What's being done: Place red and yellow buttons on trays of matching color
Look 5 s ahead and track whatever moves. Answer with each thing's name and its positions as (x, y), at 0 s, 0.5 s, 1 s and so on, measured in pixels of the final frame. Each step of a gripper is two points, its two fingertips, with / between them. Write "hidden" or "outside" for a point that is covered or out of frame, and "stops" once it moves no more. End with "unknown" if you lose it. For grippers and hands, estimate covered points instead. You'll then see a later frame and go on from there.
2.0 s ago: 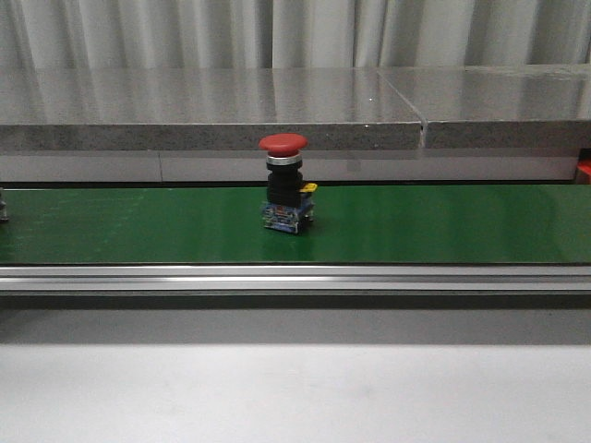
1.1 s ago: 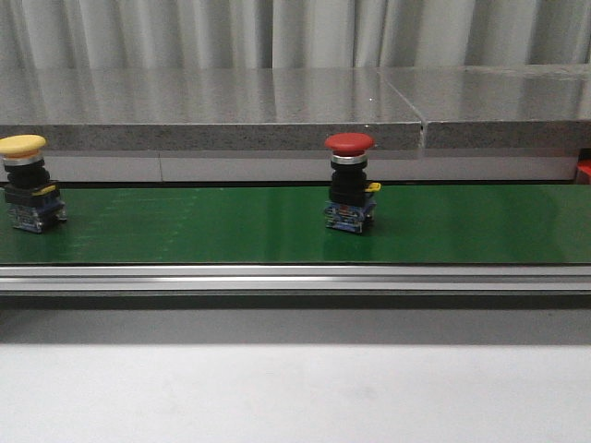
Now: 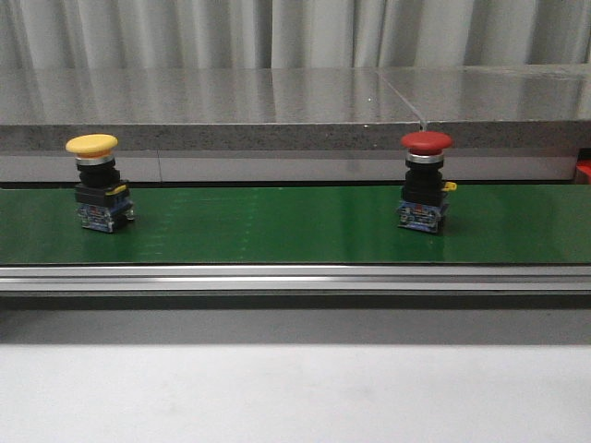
red mushroom button: (426, 183) (460, 183) (493, 183) hidden hidden hidden hidden hidden hidden hidden hidden
yellow mushroom button: (101, 184) (134, 183) (166, 183) (200, 182) (233, 182) (266, 182) (298, 182) (332, 182) (366, 182) (402, 181) (438, 181)
robot's right gripper: outside (505, 142)/(570, 136) (477, 176)/(518, 172) (583, 60)/outside outside outside outside outside outside outside outside

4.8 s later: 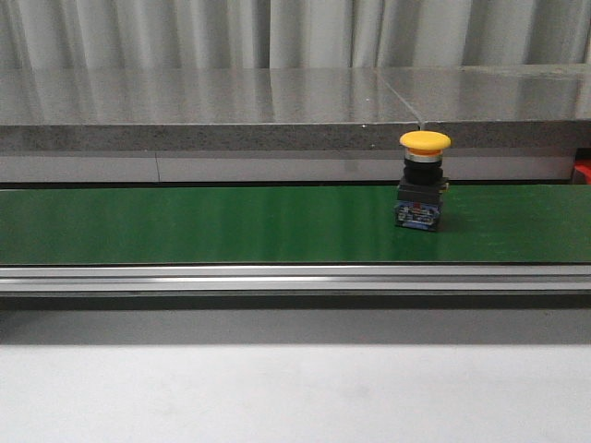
yellow mushroom button: (423, 181) (460, 181) (495, 181) (517, 176) hidden hidden hidden hidden hidden hidden hidden
robot's right gripper: outside outside (512, 166)/(565, 158) (510, 173)/(540, 168) outside outside outside outside outside outside outside

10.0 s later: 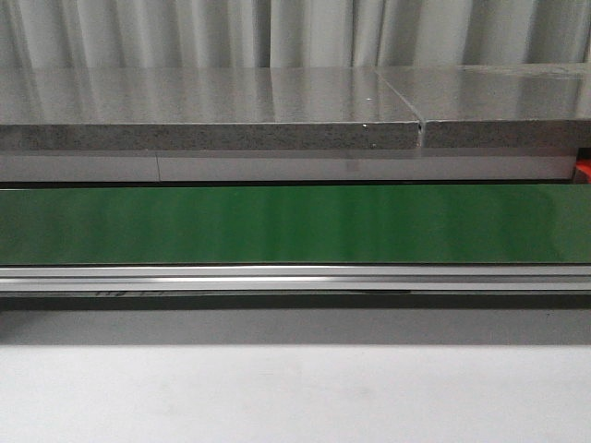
red mushroom button: hidden hidden hidden hidden hidden hidden hidden hidden (3, 203) (16, 196) (40, 189)

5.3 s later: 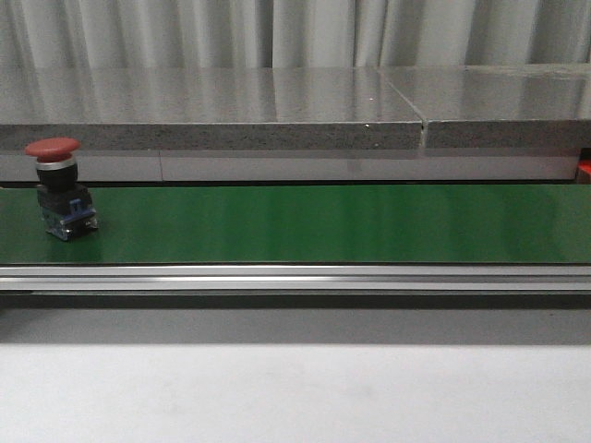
red mushroom button: (62, 188) (103, 187) (136, 188) (168, 188) (202, 188) (232, 188) (265, 188) (298, 188) (331, 187) (365, 187) (400, 187)
yellow mushroom button: hidden hidden hidden hidden hidden (3, 198) (13, 184) (39, 183) (69, 183) (101, 183) (133, 183)

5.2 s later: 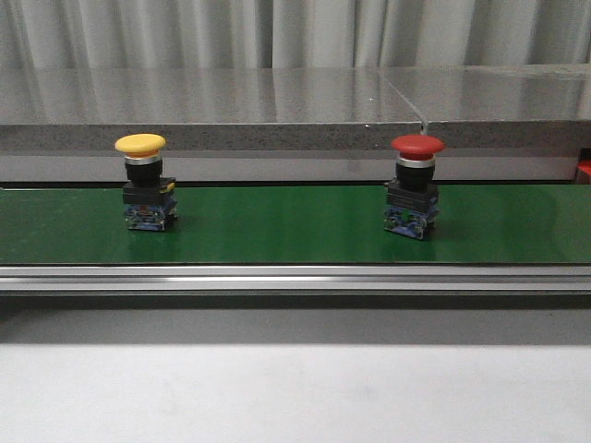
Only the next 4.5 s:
red mushroom button: (414, 186) (450, 186) (483, 186) (535, 107) hidden hidden hidden hidden hidden hidden
yellow mushroom button: (146, 183) (180, 182) (211, 182) (244, 182) (277, 182) (310, 182) (344, 181) (376, 181) (409, 180) (435, 180)
robot's right gripper: outside (544, 162)/outside (493, 183)/(541, 180) (497, 152)/(527, 151) outside outside outside outside outside outside

